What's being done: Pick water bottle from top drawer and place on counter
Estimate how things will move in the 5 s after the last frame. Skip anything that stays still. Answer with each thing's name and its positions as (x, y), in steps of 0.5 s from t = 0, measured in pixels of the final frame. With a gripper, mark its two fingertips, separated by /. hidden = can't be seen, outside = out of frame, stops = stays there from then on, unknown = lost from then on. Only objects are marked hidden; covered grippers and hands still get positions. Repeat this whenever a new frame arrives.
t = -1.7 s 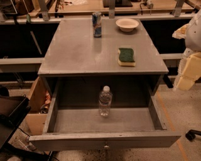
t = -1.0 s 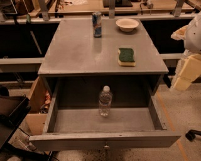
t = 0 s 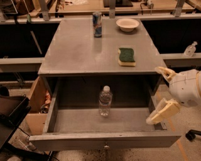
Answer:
robot gripper with yellow fingers: (155, 69)/(147, 122) (145, 69)/(133, 121) (140, 71)/(126, 121) (136, 76)/(123, 122) (133, 85)/(120, 124) (129, 84)/(117, 120) (126, 83)/(114, 116) (120, 82)/(110, 113) (114, 82)/(105, 111) (108, 84)/(100, 106) (104, 87)/(98, 101)

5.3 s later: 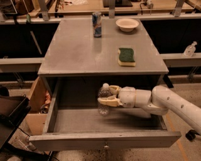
clear plastic water bottle: (105, 99) (105, 99) (102, 94) (99, 82) (98, 65) (98, 43) (95, 25) (93, 19) (88, 22) (83, 29) (78, 32)
robot gripper with yellow fingers: (103, 88)/(98, 100) (103, 88)/(98, 99) (101, 83)/(95, 95) (97, 70)/(91, 84) (96, 51)/(90, 68) (96, 26)/(89, 44) (93, 8)/(86, 23) (91, 4)/(84, 17) (87, 9)/(81, 19) (82, 17)/(76, 25) (78, 20)/(71, 28)

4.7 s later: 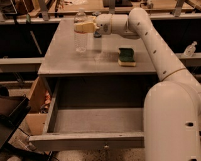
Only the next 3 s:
clear plastic water bottle: (81, 31) (77, 32) (73, 34) (70, 35) (69, 36) (68, 35) (68, 35)
robot gripper with yellow fingers: (80, 19)/(74, 27) (76, 21)/(70, 29) (72, 22)/(66, 31) (69, 23)/(62, 32) (68, 24)/(61, 33) (67, 25)/(61, 34) (66, 25)/(61, 36)

